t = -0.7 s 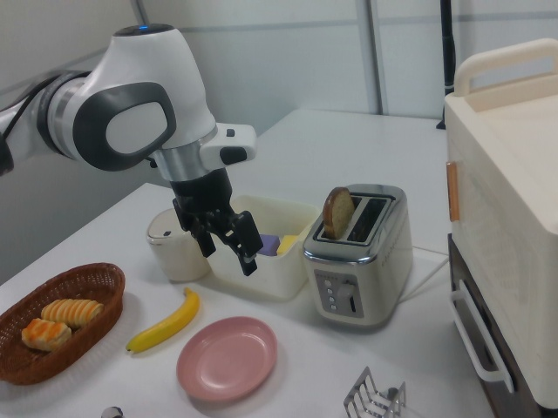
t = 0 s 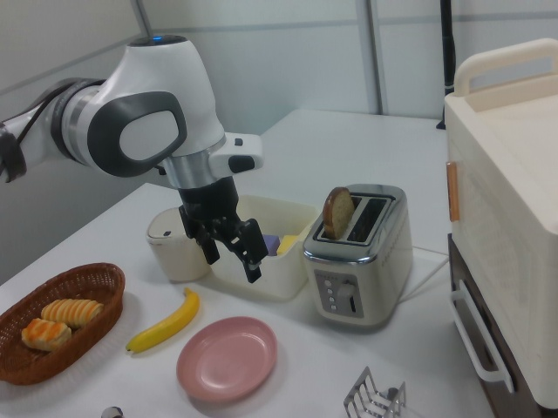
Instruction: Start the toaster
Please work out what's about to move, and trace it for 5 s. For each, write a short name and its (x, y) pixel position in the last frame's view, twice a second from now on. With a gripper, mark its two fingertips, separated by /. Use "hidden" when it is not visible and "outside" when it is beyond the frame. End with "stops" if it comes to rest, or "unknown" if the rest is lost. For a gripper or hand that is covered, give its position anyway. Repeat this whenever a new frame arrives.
toaster lever: (346, 290) (346, 290) (346, 290) (346, 290) (346, 290) (346, 290) (347, 296) (349, 305) (349, 309) (348, 297) (348, 291)
gripper: (255, 278)/(217, 262) (255, 278)/(217, 262) (253, 279)/(221, 268) (239, 278)/(238, 278) (266, 272)/(265, 272) (313, 280)/(313, 280) (340, 290)/(340, 290) (349, 296)/(349, 296) (355, 310)/(355, 310) (355, 300)/(355, 300) (309, 276)/(309, 276)

